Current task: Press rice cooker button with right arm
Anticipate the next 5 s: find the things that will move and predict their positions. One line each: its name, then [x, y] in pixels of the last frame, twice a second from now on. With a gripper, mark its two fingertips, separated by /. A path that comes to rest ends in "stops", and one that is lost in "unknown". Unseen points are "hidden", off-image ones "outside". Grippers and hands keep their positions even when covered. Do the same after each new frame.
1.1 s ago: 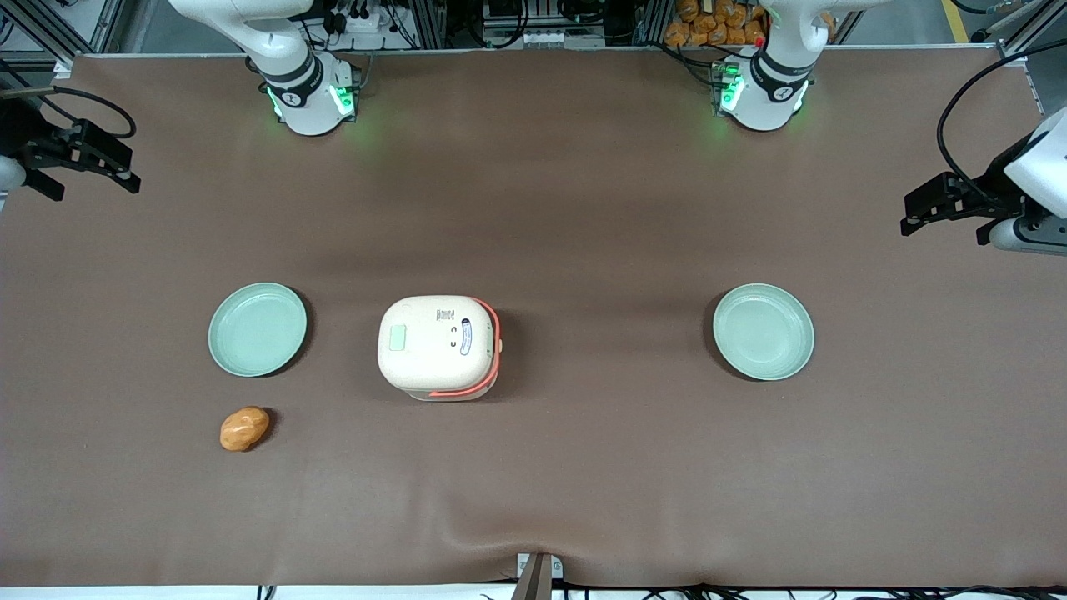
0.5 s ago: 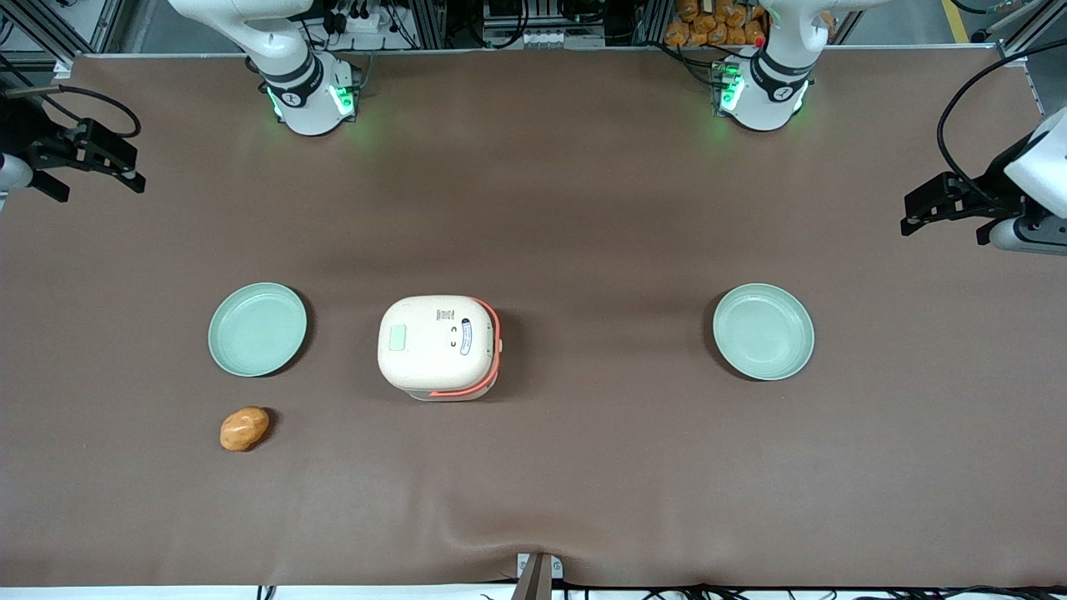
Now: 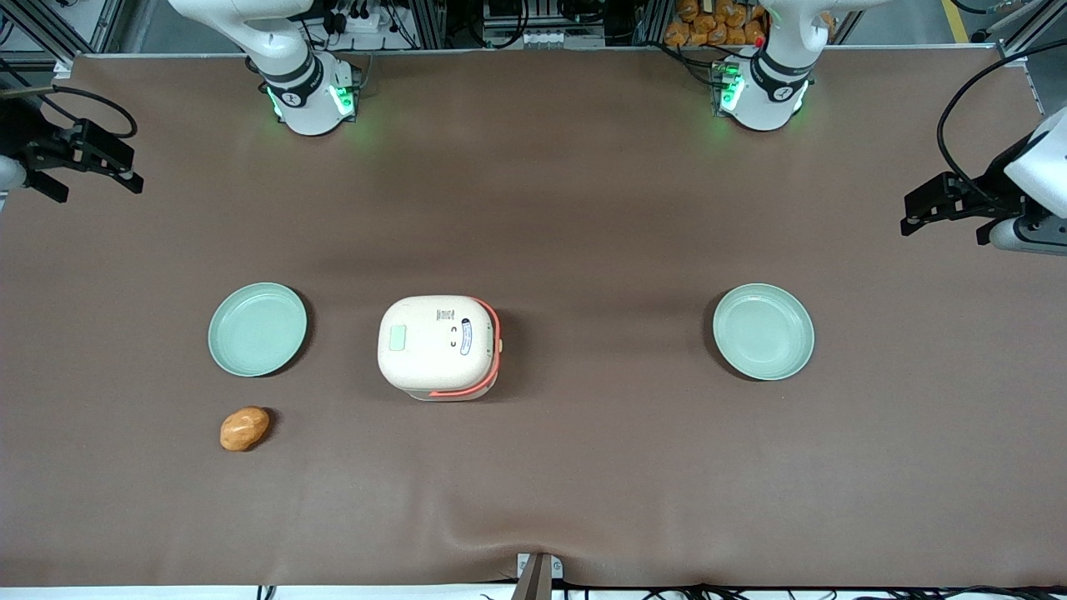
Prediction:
gripper: [71, 197]/[140, 189] [78, 200]/[146, 191] [126, 216]/[181, 206] [239, 248]/[242, 248] [308, 275]/[309, 275] [363, 300]/[364, 300] [396, 323]/[396, 322] [391, 333]/[391, 333] [392, 337]/[392, 336] stops

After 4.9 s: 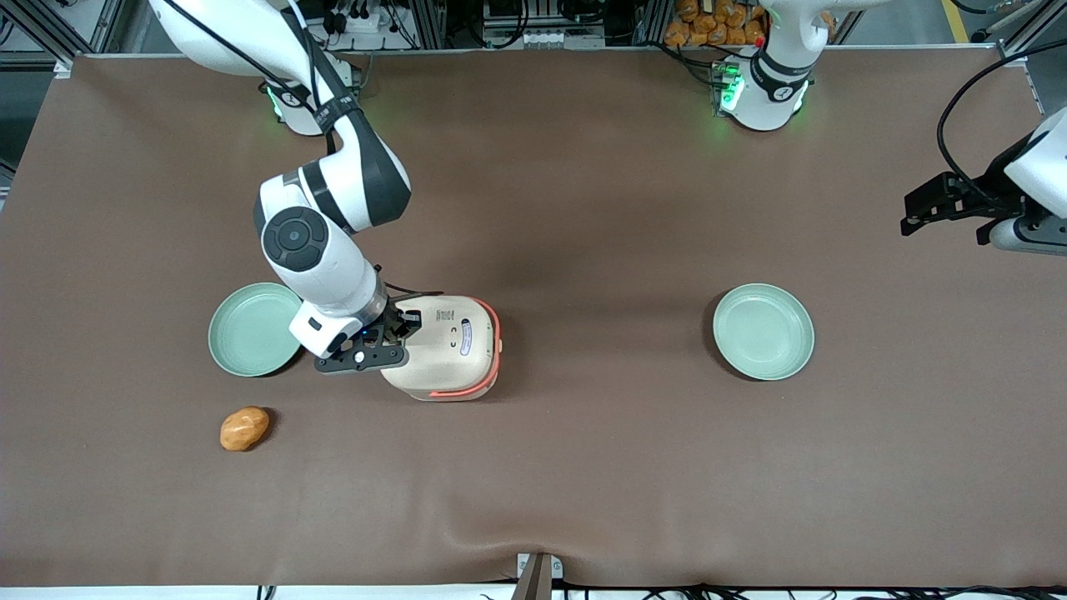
gripper: [397, 343]/[397, 342] [396, 343]/[396, 343] [375, 317]/[376, 317] [262, 291]/[298, 289] [111, 227]/[177, 223] [77, 208]/[145, 202] [73, 204]/[141, 197] [68, 203]/[136, 197] [67, 203]/[136, 197] [63, 202]/[132, 196] [60, 191]/[129, 185]

